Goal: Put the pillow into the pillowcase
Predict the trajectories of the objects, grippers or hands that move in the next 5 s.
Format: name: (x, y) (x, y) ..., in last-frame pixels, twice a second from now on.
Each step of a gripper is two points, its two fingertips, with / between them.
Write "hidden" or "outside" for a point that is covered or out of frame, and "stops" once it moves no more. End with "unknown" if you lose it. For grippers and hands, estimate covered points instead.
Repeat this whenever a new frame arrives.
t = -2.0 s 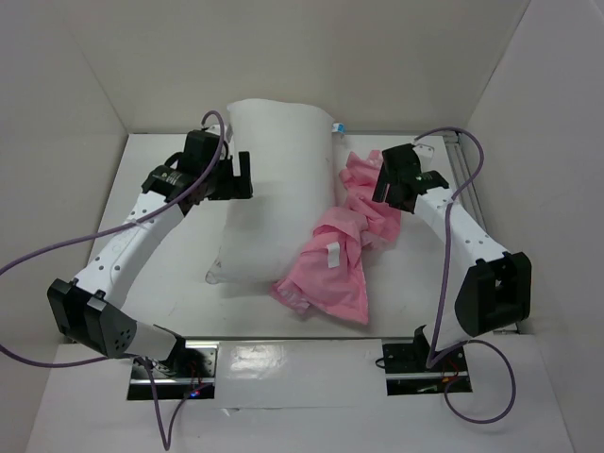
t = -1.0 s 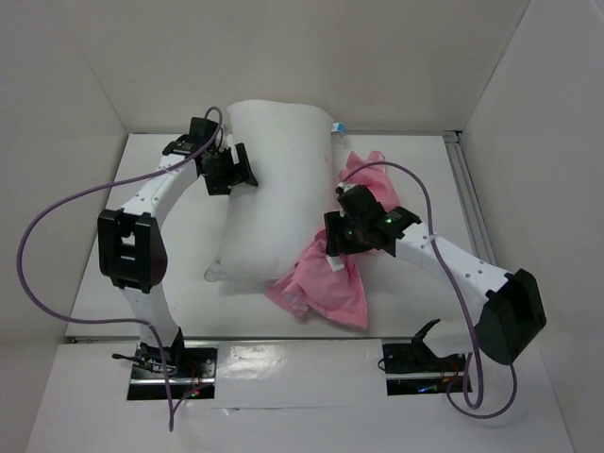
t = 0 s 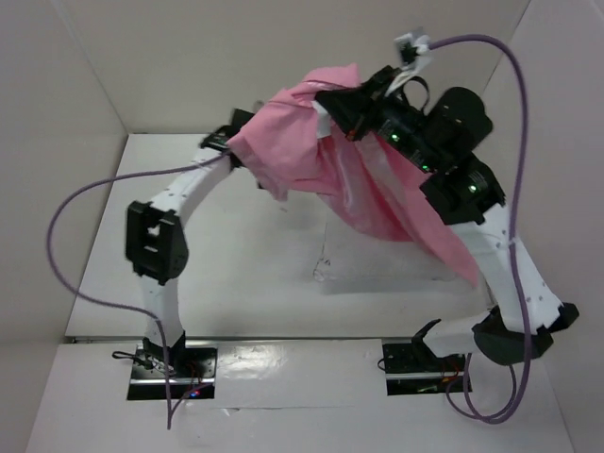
white pillow: (373, 193) (373, 193) (373, 193) (373, 193) (373, 193) (373, 193) (373, 193) (378, 194) (393, 195) (398, 193) (398, 193)
pink pillowcase: (349, 168) (330, 191) (326, 198) (329, 201) (309, 181) (269, 141) (221, 133) (243, 205) (241, 220) stops
robot's left gripper: (286, 187)/(306, 178) (189, 188)/(205, 169) (223, 215)/(229, 202) (234, 231)/(241, 217) (248, 206)/(248, 206) (167, 90)/(167, 90) (126, 103)/(126, 103) (188, 232)/(188, 232) (182, 277)/(199, 254) (186, 249)/(209, 232) (214, 258)/(214, 258)
robot's right gripper: (317, 93)/(317, 93) (264, 140)/(264, 140) (263, 147)/(263, 147) (265, 155)/(265, 155) (269, 155)/(269, 155) (296, 69)/(296, 69) (270, 81)/(270, 81) (315, 185)/(339, 188) (371, 196)/(393, 201) (290, 247)/(319, 239) (287, 259)/(312, 254)

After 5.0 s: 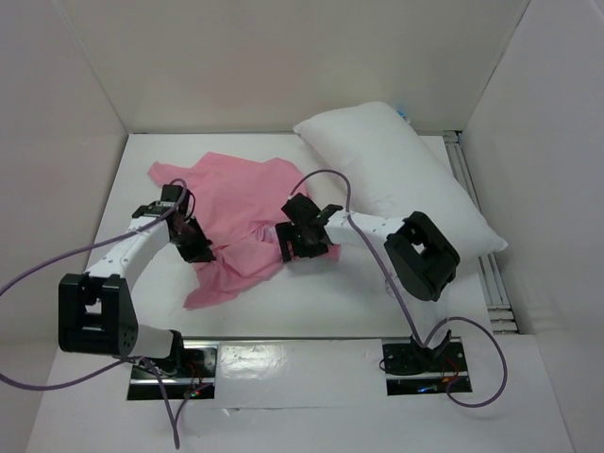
pink pillowcase: (241, 221) (246, 211) (251, 203) (271, 228) (269, 242) (263, 233) (242, 227) (235, 228) (231, 229) (241, 225) (245, 225)
robot's left gripper: (213, 259)/(213, 259) (212, 221)/(212, 221) (202, 184)/(202, 184) (190, 232)/(214, 215) (192, 225)/(216, 210) (207, 202)/(207, 202) (164, 195)/(164, 195) (170, 191)/(195, 176) (205, 231)/(232, 227) (226, 236)/(255, 242) (241, 228)/(267, 235)
robot's right gripper: (286, 261)/(310, 256) (306, 245)/(327, 243) (314, 212)/(314, 212) (337, 223)/(360, 222) (264, 256)/(292, 244) (293, 246)/(320, 241) (307, 236)/(334, 234) (309, 236)/(339, 232) (291, 255)/(319, 252) (321, 244)/(321, 244) (320, 240)/(340, 238)

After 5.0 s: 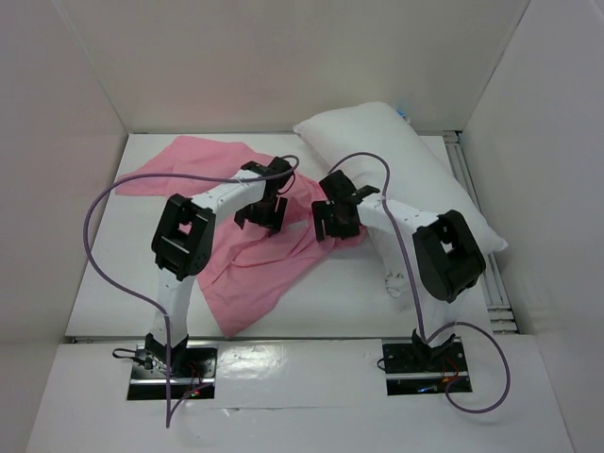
white pillow: (398, 193) (398, 193) (398, 194) (390, 205) (363, 252) (363, 272) (362, 269) (356, 260) (351, 254) (348, 244) (345, 244)
pink pillowcase: (245, 225) (246, 224) (247, 220) (244, 217) (231, 213) (224, 216) stops
robot's left gripper: (242, 228)/(268, 234) (255, 219)/(255, 219) (261, 195)/(261, 195) (252, 184)/(252, 184) (239, 177)/(239, 177) (242, 184)/(242, 184) (232, 190)/(232, 190) (237, 207)/(237, 207) (234, 205)/(234, 205) (234, 190)/(234, 190) (232, 199)/(232, 199)
robot's right gripper: (319, 240)/(342, 238) (329, 188)/(360, 188) (359, 162)/(362, 162) (372, 164)/(372, 164) (350, 245)/(356, 243) (290, 246)/(317, 229) (283, 264)/(283, 264) (273, 224)/(273, 224) (277, 206)/(277, 206) (281, 187)/(281, 187) (282, 190)/(284, 190)

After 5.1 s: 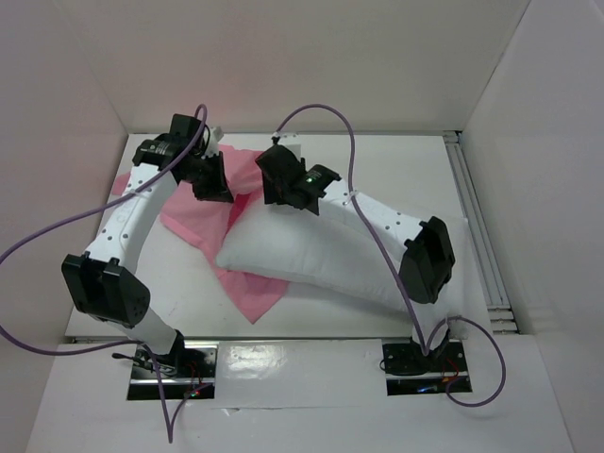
white pillow: (344, 245) (344, 245) (343, 243) (342, 240) (342, 237) (343, 236) (343, 238) (340, 232) (335, 233) stops
pink pillowcase: (220, 215) (222, 215) (222, 214) (222, 213) (222, 204) (224, 199) (225, 200) (219, 200) (207, 208) (203, 209) (203, 203)
robot's left gripper: (232, 200)/(232, 200) (228, 203)/(228, 203) (222, 207)/(222, 207) (224, 209)/(224, 209) (225, 205)/(225, 205) (230, 204)/(230, 204) (247, 206)/(247, 206) (264, 199)/(264, 199) (286, 195)/(286, 195) (220, 210)/(246, 206) (211, 280)/(235, 266)
robot's right gripper: (271, 193)/(292, 191) (249, 263)/(277, 238) (242, 256)/(243, 254) (253, 213)/(253, 213) (248, 210)/(248, 210) (241, 202)/(262, 198) (319, 201)/(355, 203) (332, 215)/(332, 215) (333, 213)/(333, 213) (328, 209)/(328, 209) (326, 206)/(326, 206)

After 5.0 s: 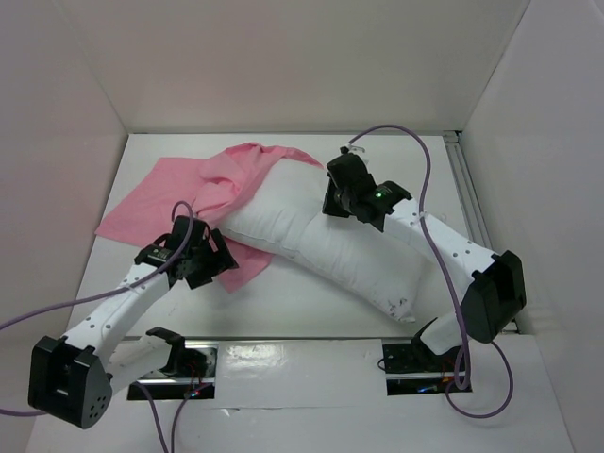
white pillow: (330, 233) (330, 233) (330, 233) (328, 226) (320, 208) (316, 212) (316, 213) (316, 213) (313, 216) (310, 220) (310, 221)
pink pillowcase: (203, 203) (203, 203) (203, 202) (199, 203) (184, 225) (184, 236) (184, 240) (184, 242) (182, 243) stops
robot's left gripper: (212, 278)/(236, 264) (212, 267)/(234, 253) (210, 268)/(232, 252) (243, 243)/(243, 243) (275, 266)/(275, 266) (269, 245)/(280, 245) (221, 233)/(252, 227) (225, 225)/(225, 225) (306, 203)/(306, 203) (239, 170)/(265, 165) (220, 180)/(243, 177)
robot's right gripper: (326, 206)/(326, 206) (327, 205)/(327, 205) (326, 204)/(326, 204) (329, 193)/(329, 193) (312, 195)/(312, 195) (311, 198)/(311, 198) (312, 202)/(312, 202) (312, 203)/(312, 203) (303, 200)/(303, 200) (299, 196)/(332, 200) (375, 177)/(404, 191)

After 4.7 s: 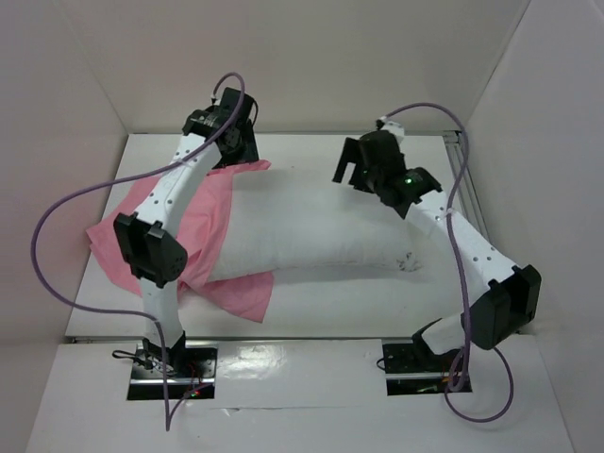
white pillow: (310, 221) (310, 221) (311, 215) (311, 222) (311, 232) (311, 232) (311, 232) (311, 232) (314, 227) (339, 175) (335, 180)
pink pillowcase: (177, 241) (177, 241) (187, 228) (192, 211) (197, 196) (203, 193) (203, 193) (203, 193) (203, 192) (209, 185) (189, 198)
robot's left gripper: (225, 166)/(249, 161) (217, 178)/(227, 176) (242, 173)/(242, 173) (314, 178)/(314, 178) (247, 158)/(275, 156) (192, 266)/(213, 248) (194, 267)/(211, 248) (203, 273)/(217, 254) (215, 253)/(215, 253) (257, 217)/(257, 217) (254, 247)/(267, 244)
robot's right gripper: (338, 172)/(370, 181) (369, 194)/(396, 207) (364, 199)/(364, 199) (381, 207)/(381, 207) (370, 177)/(404, 183) (251, 260)/(275, 233) (240, 245)/(264, 218) (244, 232)/(269, 207) (244, 229)/(250, 222) (293, 141)/(293, 141) (277, 183)/(277, 183)

